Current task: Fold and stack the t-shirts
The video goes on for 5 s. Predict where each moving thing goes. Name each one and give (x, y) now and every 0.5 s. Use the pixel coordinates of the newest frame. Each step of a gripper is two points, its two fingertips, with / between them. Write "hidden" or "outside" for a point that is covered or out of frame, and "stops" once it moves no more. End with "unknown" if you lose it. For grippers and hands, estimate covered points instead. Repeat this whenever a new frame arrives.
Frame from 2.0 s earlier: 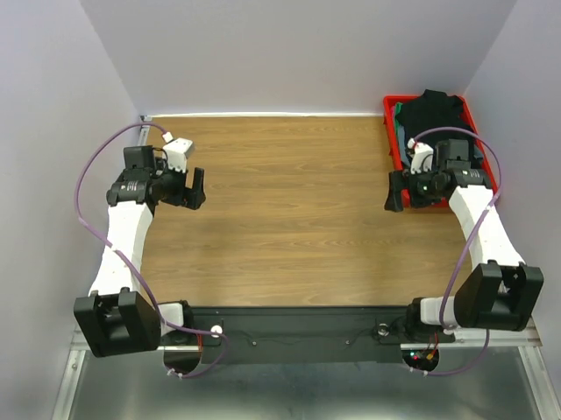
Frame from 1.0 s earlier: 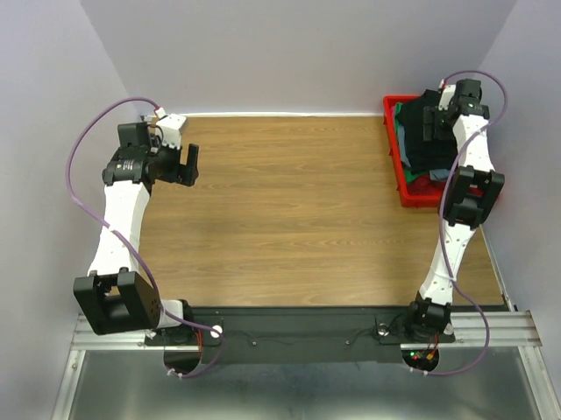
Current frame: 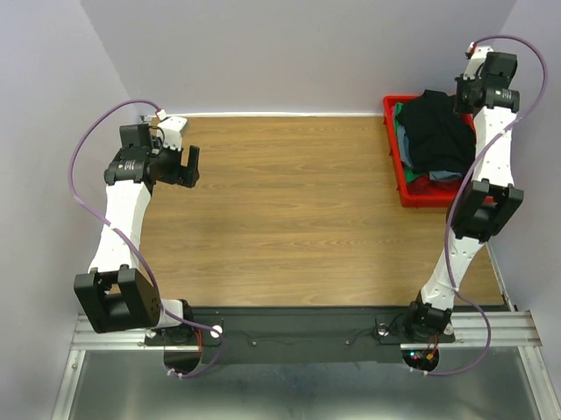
black t-shirt: (437, 134) (437, 134) (445, 128) (459, 111) (393, 125) (329, 176) (311, 194) (300, 205) stops
robot's left gripper: (171, 167)/(198, 175) (172, 167)/(199, 175) (172, 167)/(199, 175) (171, 162)/(198, 169) (161, 136)/(190, 143) (169, 125)/(197, 135) (221, 175)/(238, 192) (266, 212)/(274, 231) (289, 199)/(299, 214) (295, 205)/(301, 211) (285, 187)/(285, 187)
robot's right gripper: (459, 106)/(459, 106) (431, 137)/(452, 136) (455, 124)/(455, 124) (481, 45)/(481, 45) (409, 42)/(409, 42) (300, 120)/(300, 120) (325, 158)/(338, 165) (328, 186)/(337, 188) (329, 184)/(335, 186) (330, 184)/(336, 185) (324, 178)/(336, 179)

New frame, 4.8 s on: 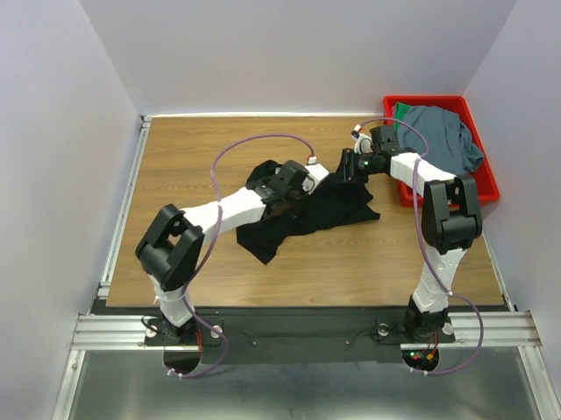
black t-shirt: (300, 205) (300, 205) (300, 205) (302, 202) (301, 201) (299, 201) (290, 198) (279, 196) (268, 196) stops
robot's left gripper: (294, 203)/(294, 203) (286, 193)/(297, 201) (295, 211)/(298, 214) (276, 180)/(276, 180) (243, 181)/(243, 181) (234, 181)/(234, 181) (213, 176)/(213, 176) (175, 176)/(175, 176) (158, 178)/(163, 180) (180, 138)/(195, 150) (235, 144)/(244, 159)
robot's right gripper: (329, 184)/(336, 185) (313, 176)/(324, 175) (313, 181)/(324, 180) (310, 179)/(322, 178) (280, 187)/(292, 180) (282, 188)/(295, 177) (292, 186)/(292, 186) (295, 137)/(295, 137) (259, 177)/(259, 177) (272, 178)/(287, 172) (339, 187)/(350, 179)

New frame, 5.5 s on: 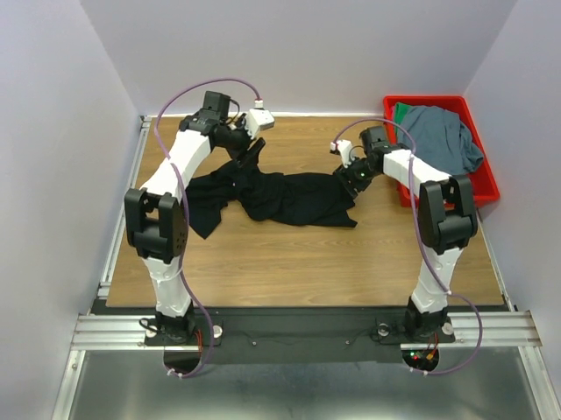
robot's left gripper: (250, 147)/(258, 162) (255, 146)/(263, 160) (270, 152)/(278, 167) (276, 166)/(282, 179) (282, 177)/(283, 180) (282, 173)/(282, 173) (267, 181)/(267, 181) (264, 175)/(266, 185) (270, 166)/(274, 181) (278, 158)/(283, 179) (280, 175)/(280, 175)
robot's right gripper: (341, 198)/(350, 188) (342, 200)/(342, 200) (350, 188)/(350, 188) (352, 194)/(352, 194) (353, 194)/(353, 194) stops

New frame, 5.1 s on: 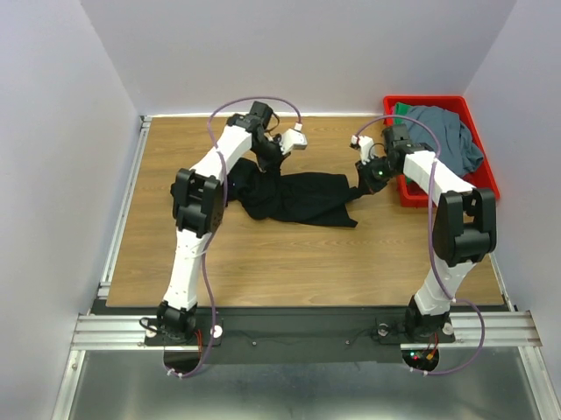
black t-shirt: (266, 194) (282, 162) (282, 166) (279, 168) (269, 70) (256, 74) (261, 151) (259, 161) (250, 178) (245, 187) (245, 187)
robot's left gripper: (278, 172)/(278, 172) (160, 87)/(160, 87) (112, 99)/(112, 99) (136, 59)/(136, 59) outside (129, 67)/(129, 67) (137, 127)/(137, 127) (131, 220)/(133, 223) (125, 221)/(135, 240) (132, 202)/(144, 211) (136, 200)/(149, 209)
robot's right gripper: (359, 194)/(359, 194) (405, 137)/(405, 137) (462, 102)/(462, 102) (408, 78)/(408, 78) outside (389, 69)/(389, 69) (376, 120)/(376, 120) (383, 185)/(385, 182) (380, 205)/(392, 189) (309, 244)/(313, 235) (308, 257)/(310, 253)

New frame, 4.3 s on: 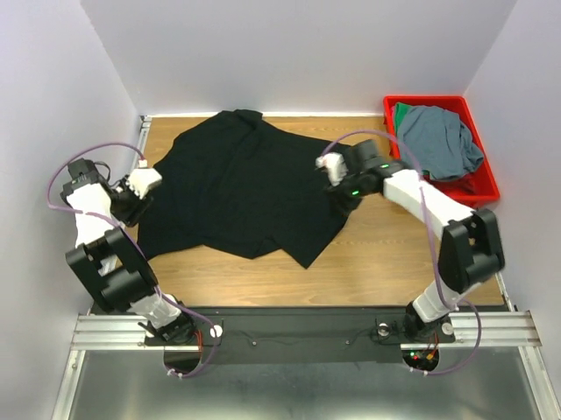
black t-shirt: (245, 187) (245, 187) (249, 191) (258, 200) stops
robot's left gripper: (133, 207)/(144, 218) (138, 199)/(150, 208) (135, 206)/(148, 213) (140, 213)/(150, 219) (160, 221)/(166, 226) (160, 227)/(167, 236) (185, 237)/(190, 245) (196, 244)/(199, 253) (212, 244)/(213, 260) (207, 235)/(210, 254) (213, 252)/(213, 262)
robot's right gripper: (331, 215)/(337, 207) (308, 255)/(311, 249) (328, 270)/(329, 265) (357, 279)/(358, 269) (343, 248)/(348, 238) (344, 236)/(350, 226) (342, 232)/(348, 223) (342, 232)/(348, 223) (342, 233)/(348, 224) (342, 235)/(349, 226) (343, 238)/(349, 230)

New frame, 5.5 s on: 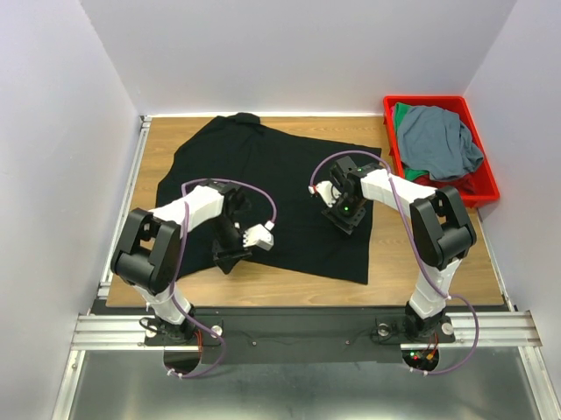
black t-shirt: (260, 199) (260, 199) (260, 200) (260, 200) (260, 200) (260, 201) (260, 201) (258, 202) (258, 204) (263, 209) (270, 215)
robot's left gripper: (229, 265)/(228, 273) (229, 243)/(229, 249) (210, 245)/(211, 255) (210, 263)/(210, 267) (223, 276)/(223, 280) (216, 250)/(217, 263) (212, 270)/(212, 276) (234, 243)/(234, 257) (175, 173)/(183, 178) (162, 222)/(167, 225) (153, 154)/(165, 162)
robot's right gripper: (342, 238)/(349, 230) (342, 239)/(349, 230) (343, 238)/(349, 230) (343, 238)/(349, 230) (343, 238)/(349, 230) (343, 238)/(349, 230) (343, 238)/(349, 230) (344, 238)/(350, 230) (353, 234)/(360, 227) (362, 230)/(368, 223) (360, 190)/(367, 183)

